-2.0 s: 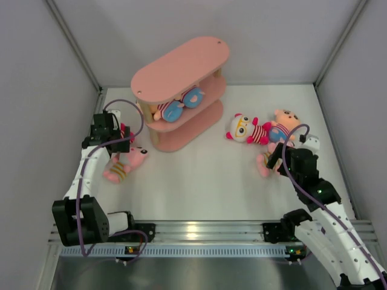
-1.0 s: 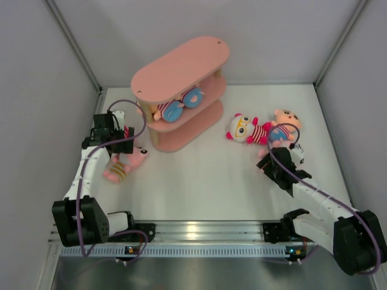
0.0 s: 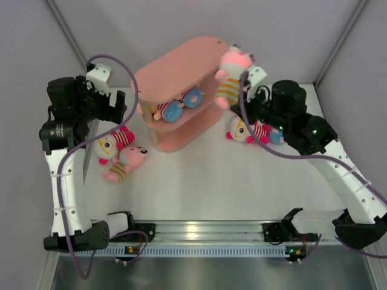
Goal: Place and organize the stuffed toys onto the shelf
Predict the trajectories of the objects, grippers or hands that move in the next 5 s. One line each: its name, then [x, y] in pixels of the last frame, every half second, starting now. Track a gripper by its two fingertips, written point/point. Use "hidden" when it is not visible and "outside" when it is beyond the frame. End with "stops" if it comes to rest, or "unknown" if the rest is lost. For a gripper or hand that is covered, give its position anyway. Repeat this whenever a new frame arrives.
pink plush with orange stripes: [233, 76] [178, 113] [177, 110] [177, 103] [171, 85] [158, 63] [162, 67] [163, 70] [164, 69] stops
robot's left gripper: [102, 97]/[126, 107] [158, 107]/[169, 127] [162, 108]/[172, 130] [166, 104]/[172, 111] [163, 84]/[163, 85] [149, 69]/[149, 69] [153, 79]/[154, 79] [146, 81]/[157, 87] [135, 76]/[153, 84] [125, 76]/[145, 85] [112, 118]/[133, 127]
robot's right gripper: [233, 106]/[234, 105] [199, 136]/[199, 135] [198, 130]/[199, 129] [193, 129]/[193, 128] [190, 109]/[207, 86] [220, 102]/[244, 85] [221, 107]/[244, 92] [222, 112]/[244, 97] [247, 108]/[272, 104] [263, 113]/[285, 116] [283, 133]/[295, 144]

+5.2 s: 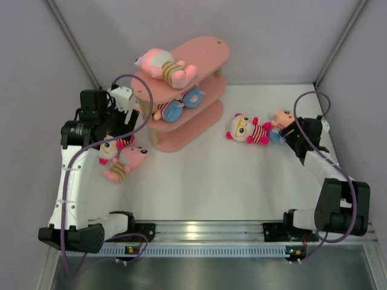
boy doll with blue shorts: [284, 126] [283, 124] [263, 108] [232, 86] [216, 83] [207, 79] stops
pink plush with orange stripes: [126, 164] [126, 164] [126, 164] [126, 164] [126, 164] [126, 164] [126, 164] [126, 164] [127, 163] [127, 159] [120, 151]
robot's left gripper: [111, 122]/[132, 130] [106, 121]/[127, 129] [103, 120]/[124, 128] [103, 119]/[124, 127] [103, 118]/[124, 126] [103, 118]/[124, 126] [103, 118]/[124, 126] [94, 136]/[114, 142] [115, 155]/[129, 164] [129, 153]/[134, 157] [127, 152]/[127, 152]
robot's right gripper: [282, 131]/[292, 142] [282, 135]/[283, 136] [289, 103]/[290, 103] [241, 98]/[241, 98] [226, 91]/[226, 91] [217, 85]/[217, 84] [213, 83]/[223, 82] [224, 75]/[238, 71] [227, 92]/[241, 88] [232, 98]/[246, 92] [225, 112]/[238, 105]

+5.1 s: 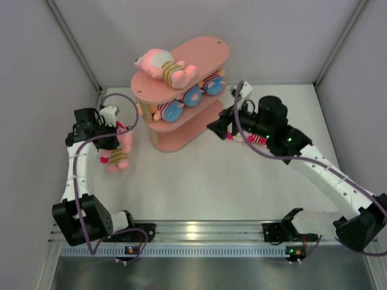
pink plush with orange stripes: [119, 149] [113, 139] [113, 138] [117, 137] [156, 134] [210, 131] [233, 38] [211, 40] [199, 43] stops
robot's left gripper: [118, 144]/[118, 144] [111, 134]/[111, 134] [109, 133]/[109, 133] [113, 134]/[113, 134] [102, 140]/[121, 134] [96, 134]/[117, 131] [102, 135]/[121, 132] [104, 135]/[123, 132] [105, 135]/[123, 132] [106, 137]/[125, 134] [106, 138]/[124, 136]
robot's right gripper: [207, 125]/[218, 114] [138, 181]/[144, 162] [130, 166]/[140, 148] [121, 154]/[130, 144] [151, 163]/[152, 162] [224, 140]/[225, 139] [242, 49]/[243, 49] [221, 49]/[221, 49] [208, 51]/[208, 50] [209, 51]/[215, 47] [218, 40]/[227, 35]

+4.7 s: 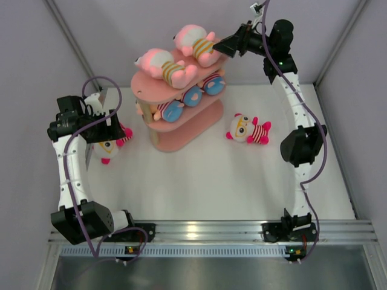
white and magenta plush with glasses: [249, 130] [249, 130] [249, 130] [248, 130] [246, 128] [223, 121] [212, 112] [202, 108] stops
robot's left gripper: [106, 138]/[125, 135] [104, 142]/[123, 140] [103, 146]/[122, 145] [105, 151]/[123, 150] [103, 151]/[122, 151] [102, 150]/[121, 150] [102, 149]/[121, 149] [102, 148]/[121, 148] [96, 145]/[116, 145] [96, 147]/[115, 148] [109, 152]/[110, 152]
robot's right gripper: [212, 47]/[219, 43] [231, 50]/[245, 48] [269, 105]/[288, 111] [263, 128]/[278, 136] [260, 131]/[260, 132] [237, 120]/[237, 120] [225, 117]/[225, 117] [213, 111]/[213, 112] [213, 107]/[216, 117] [218, 102]/[223, 112] [222, 104]/[229, 112]

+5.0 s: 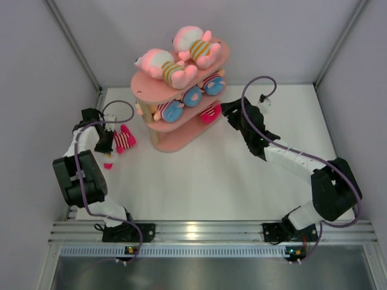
white and magenta plush with glasses: [115, 146] [125, 146] [139, 156] [155, 159] [190, 164] [198, 139] [184, 126] [178, 124] stops
robot's left gripper: [109, 153]/[110, 153] [115, 152]/[116, 153] [130, 161]/[130, 161] [132, 161]/[132, 161] [123, 150]/[136, 165] [120, 154]/[135, 165] [121, 156]/[135, 166] [121, 158]/[135, 168] [120, 159]/[135, 169] [113, 162]/[130, 168] [109, 162]/[128, 167]
robot's right gripper: [222, 104]/[229, 113] [206, 112]/[218, 114] [153, 148]/[164, 136] [156, 151]/[158, 149] [201, 159]/[201, 158] [209, 131]/[210, 131] [197, 129]/[198, 129] [189, 126]/[191, 127] [191, 123]/[207, 124] [248, 138]/[268, 142] [290, 140]/[307, 153]

